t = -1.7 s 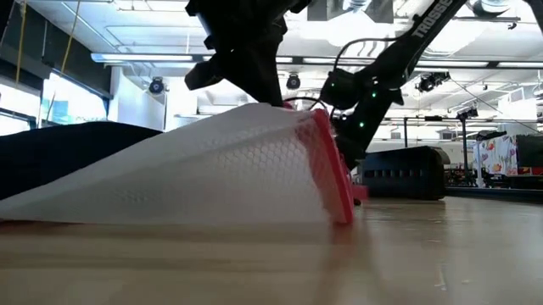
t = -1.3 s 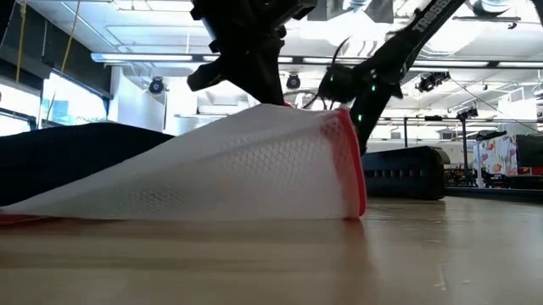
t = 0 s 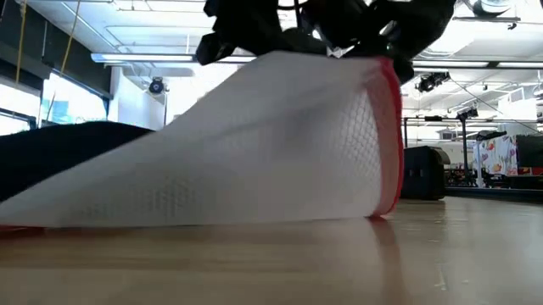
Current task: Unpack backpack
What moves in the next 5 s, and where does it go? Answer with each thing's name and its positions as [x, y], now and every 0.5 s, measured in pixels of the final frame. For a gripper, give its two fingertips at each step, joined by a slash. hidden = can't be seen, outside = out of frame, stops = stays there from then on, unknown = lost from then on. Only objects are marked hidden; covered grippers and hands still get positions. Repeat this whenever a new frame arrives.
white mesh pouch with red zipper: [242, 150] [226, 151] [211, 156] [208, 156] [208, 157] [208, 158] [209, 157] [212, 155] [219, 158] [212, 166] [215, 169]
pink scrunchie: hidden hidden [351, 191] [351, 191] [351, 191] [354, 191] [365, 171] [385, 108] [322, 136] [278, 172] [255, 181]
robot's left gripper: [288, 63]/[288, 63] [269, 73]/[269, 73] [258, 86]/[258, 86] [260, 87]/[260, 87] [258, 90]/[258, 90] [256, 93]/[256, 93] [247, 98]/[247, 98] [256, 93]/[256, 93] [281, 70]/[281, 70] [249, 84]/[249, 84] [234, 95]/[234, 95]
robot's right gripper: [254, 152]/[254, 152] [237, 133]/[247, 155] [338, 51]/[337, 77] [361, 99]/[365, 107] [347, 175]/[344, 175] [342, 200]/[339, 197] [352, 187]/[351, 188] [413, 85]/[395, 111] [315, 137]/[301, 151] [231, 154]/[233, 161] [233, 139]/[239, 154]

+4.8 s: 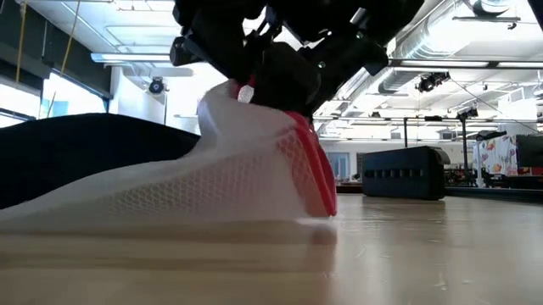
white mesh pouch with red zipper: [212, 171] [219, 165] [222, 165] [228, 165] [226, 163] [204, 163] [318, 147] [355, 157] [347, 168] [336, 177] [321, 187]
pink scrunchie: [255, 180] [255, 182] [253, 180] [254, 182] [248, 188] [222, 192] [328, 174] [370, 187] [368, 195] [362, 199] [352, 203]
black backpack: [102, 164] [102, 167] [102, 167] [102, 167] [102, 167] [102, 167] [105, 168] [106, 169] [101, 168] [94, 168] [90, 167]
robot's left gripper: [243, 88]/[243, 88] [239, 95]/[239, 95] [241, 95]/[241, 95] [239, 90]/[239, 90] [237, 92]/[237, 92] [237, 90]/[237, 90] [244, 89]/[244, 89] [249, 99]/[249, 99] [251, 208]/[251, 208] [178, 243]/[178, 243] [169, 244]/[169, 244]
robot's right gripper: [224, 151]/[234, 162] [268, 101]/[262, 122] [312, 149]/[291, 168] [240, 130]/[250, 138] [325, 154]/[314, 165] [243, 162]/[249, 170] [335, 61]/[324, 80] [322, 65]/[314, 81] [368, 139]/[362, 152] [341, 139]/[340, 159] [373, 94]/[374, 115]

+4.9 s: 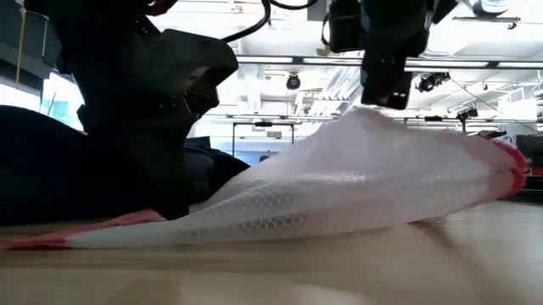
white mesh pouch with red zipper: [327, 185] [297, 197] stops
pink scrunchie: [356, 202] [335, 208] stops
black backpack: [89, 168] [93, 165] [93, 165] [98, 167] stops
robot's left gripper: [163, 245]/[163, 245] [207, 164]/[207, 164] [224, 155]/[224, 155] [196, 160]/[196, 160] [228, 136]/[228, 136] [225, 170]/[225, 170] [223, 192]/[223, 192] [223, 177]/[223, 177] [228, 194]/[228, 194] [226, 196]/[226, 196] [223, 196]/[223, 196]
robot's right gripper: [362, 76]/[362, 104] [395, 116]/[396, 128] [370, 115]/[373, 127] [363, 118]/[369, 129] [325, 138]/[336, 147] [300, 148]/[308, 158] [290, 178]/[307, 188] [290, 185]/[309, 195] [284, 182]/[303, 193] [275, 179]/[293, 192] [276, 159]/[293, 177]

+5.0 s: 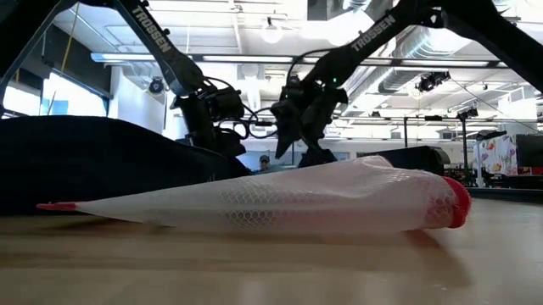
light blue calculator: [273, 176] [278, 176] hidden hidden hidden [271, 179] [272, 167] [274, 161] [318, 108] [439, 109] [426, 134]
robot's left gripper: [223, 196]/[223, 196] [225, 179]/[225, 179] [230, 194]/[230, 194] [232, 176]/[232, 176] [239, 190]/[239, 190] [235, 197]/[235, 197] [237, 202]/[237, 202] [234, 180]/[234, 180] [237, 134]/[237, 134] [239, 135]/[239, 135] [194, 172]/[194, 172]
robot's right gripper: [276, 159]/[293, 177] [298, 165]/[315, 178] [290, 174]/[308, 184] [287, 175]/[305, 185] [287, 175]/[305, 185] [296, 178]/[316, 187] [273, 164]/[290, 179] [280, 171]/[284, 174] [336, 104]/[339, 109] [488, 80]/[496, 87] [429, 140]/[439, 149]

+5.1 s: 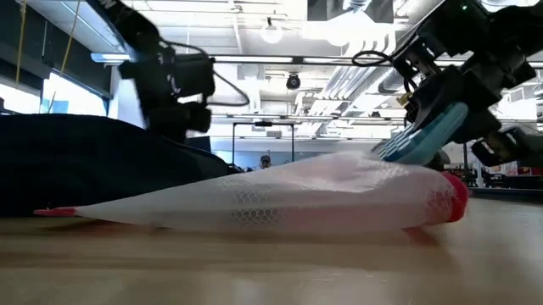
white mesh pouch with red zipper: [295, 197] [293, 190] [302, 183] [295, 176] [290, 171] [285, 168] [288, 169] [275, 171] [279, 178] [271, 189] [276, 183]
pink scrunchie: [333, 208] [334, 205] [339, 199] [334, 196] [329, 195] [324, 195] [327, 195] [320, 196] [324, 198] [318, 202] [297, 201]
light blue calculator: [416, 140] [386, 146] hidden hidden hidden hidden hidden hidden hidden hidden hidden
robot's left gripper: [177, 185]/[177, 185] [171, 201]/[171, 201] [171, 144]/[171, 144] [183, 129]/[183, 129] [179, 152]/[179, 152] stops
robot's right gripper: [417, 138]/[426, 147] [369, 146]/[374, 157] [329, 162]/[333, 172] [299, 164]/[309, 181] [298, 147]/[318, 183] [291, 143]/[311, 173] [305, 131]/[320, 159] [303, 148]/[312, 167] [316, 143]/[324, 159] [393, 181]/[400, 189] [322, 179]/[331, 194]

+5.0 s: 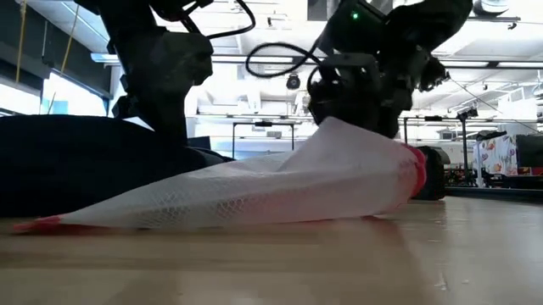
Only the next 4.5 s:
pink scrunchie: [297, 201] [284, 205] stops
robot's left gripper: [182, 150]/[182, 150] [205, 141]/[205, 141] [208, 140]/[208, 140] [207, 140]/[207, 140] [208, 140]/[208, 140] [213, 141]/[213, 141] [227, 136]/[227, 136] [294, 158]/[295, 157] [324, 173]/[327, 167] [318, 196]/[321, 191]
robot's right gripper: [322, 179]/[331, 194] [397, 169]/[402, 174] [333, 186]/[345, 192] [339, 175]/[349, 173] [334, 184]/[341, 186] [351, 204]/[360, 202] [351, 177]/[357, 181] [362, 130]/[370, 140] [409, 123]/[419, 136] [429, 117]/[440, 131]

